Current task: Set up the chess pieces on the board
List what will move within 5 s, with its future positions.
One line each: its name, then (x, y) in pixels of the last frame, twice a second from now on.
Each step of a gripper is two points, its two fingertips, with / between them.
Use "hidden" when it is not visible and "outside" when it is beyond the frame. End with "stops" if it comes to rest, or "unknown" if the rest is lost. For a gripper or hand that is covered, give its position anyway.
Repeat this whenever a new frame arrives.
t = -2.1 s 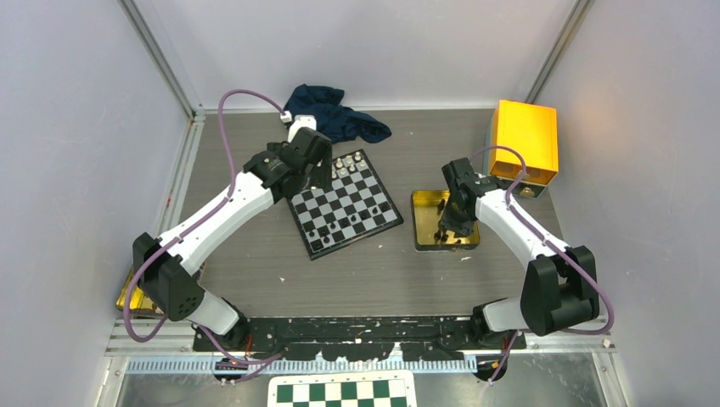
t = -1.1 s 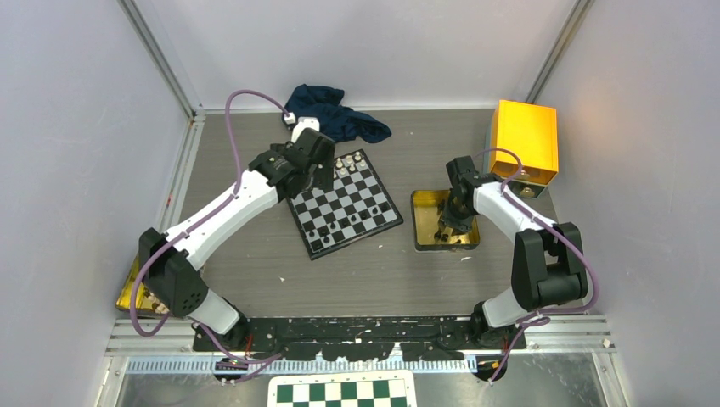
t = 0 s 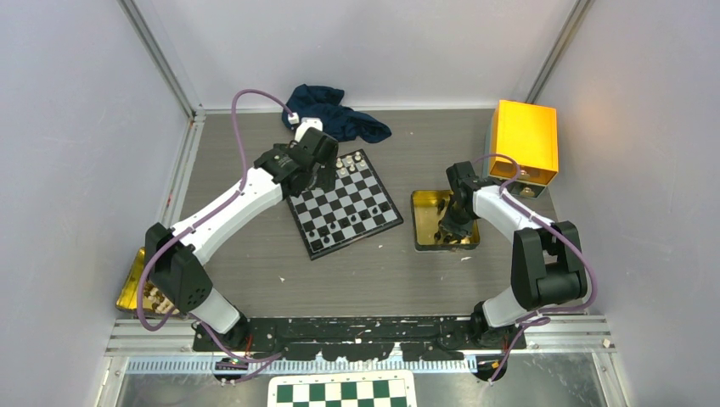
black chess piece: (446, 236) (450, 232) (451, 218) (437, 206) (404, 208) (382, 211) stops
left gripper: (311, 191)/(331, 189) (311, 191)/(331, 189) (310, 191)/(330, 189) (306, 191)/(326, 189) (298, 192)/(318, 189) (294, 194)/(314, 192) stops
right gripper: (443, 233)/(450, 237) (447, 229)/(454, 233) (447, 214)/(454, 219) (433, 203)/(440, 207) (400, 205)/(407, 208) (379, 209)/(386, 211) stops

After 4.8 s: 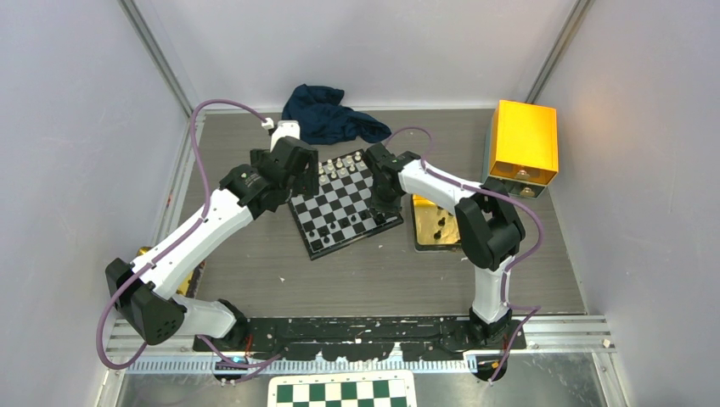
left gripper: (292, 196)/(313, 193) (292, 196)/(313, 193) (291, 197)/(312, 194) (293, 196)/(314, 196) (299, 196)/(319, 196) (304, 195)/(324, 195) stops
right gripper: (377, 214)/(386, 216) (376, 214)/(388, 216) (377, 211)/(389, 214) (397, 210)/(410, 212) (421, 214)/(434, 218) (434, 220)/(447, 224) (432, 223)/(446, 227) (432, 225)/(446, 228) (433, 221)/(446, 224) stops

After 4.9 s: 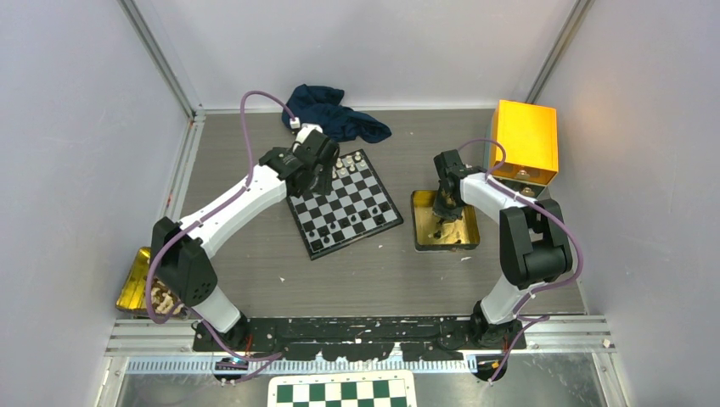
black chess piece: (441, 221) (441, 215) (426, 203) (387, 207) (355, 220) (335, 230) (331, 233) stops
left gripper: (306, 192)/(326, 192) (306, 192)/(326, 192) (305, 192)/(325, 192) (293, 198)/(313, 197) (277, 198)/(298, 196) (267, 203)/(287, 201) stops
right gripper: (438, 218)/(444, 221) (438, 212)/(444, 215) (422, 200)/(429, 204) (383, 205)/(390, 207) (352, 219)/(359, 219) (332, 229)/(338, 228) (328, 233)/(334, 230) stops

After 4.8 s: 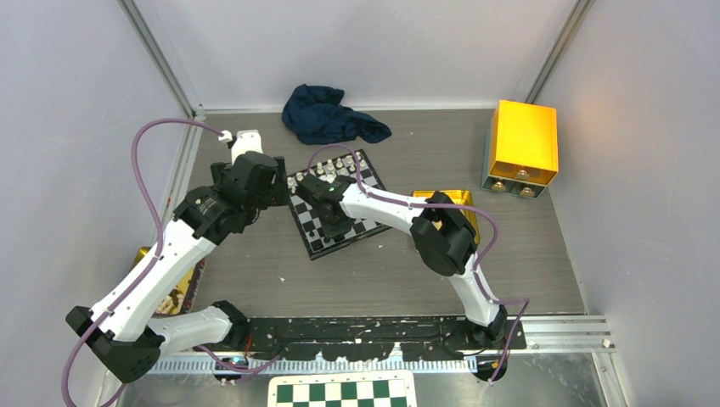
left gripper: (264, 205)/(285, 202) (265, 205)/(286, 202) (266, 205)/(287, 202) (277, 191)/(296, 189) (292, 170)/(311, 169) (285, 165)/(304, 164) (281, 165)/(299, 163) (279, 171)/(297, 168) stops
right gripper: (326, 235)/(338, 233) (330, 230)/(341, 228) (333, 224)/(345, 223) (367, 219)/(380, 219) (418, 213)/(431, 216) (427, 218)/(440, 222) (431, 223)/(443, 227) (431, 227)/(443, 231) (432, 230)/(442, 234) (434, 230)/(441, 234) (436, 219)/(443, 222)

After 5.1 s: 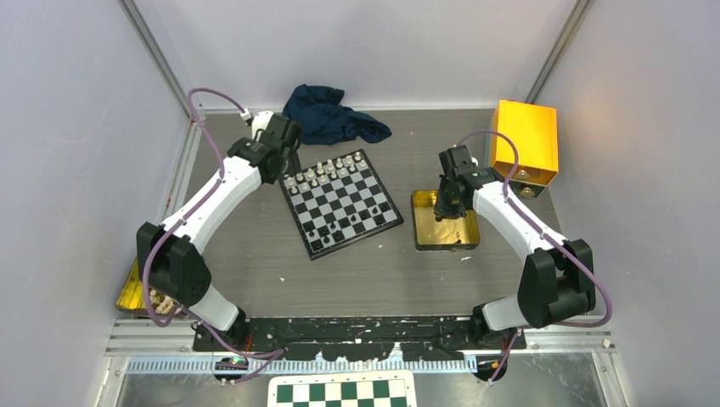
black chess piece: (439, 218) (431, 205) (397, 200) (377, 209) (370, 214) (369, 217) stops
right gripper: (436, 215)/(443, 217) (429, 201)/(435, 204) (395, 196)/(402, 199) (374, 206)/(381, 208) (367, 211)/(373, 212) (365, 214)/(372, 215) stops

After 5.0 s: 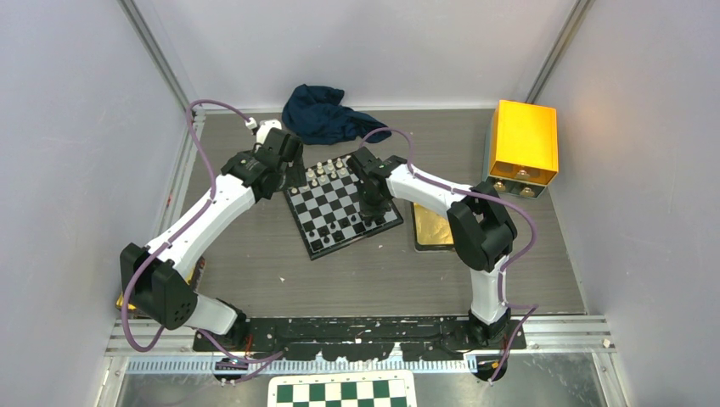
right gripper: (364, 218)/(371, 219) (363, 217)/(374, 219) (362, 215)/(375, 217) (364, 207)/(377, 209) (397, 196)/(409, 198) (438, 202)/(450, 205) (442, 203)/(454, 208) (443, 204)/(455, 209) stops

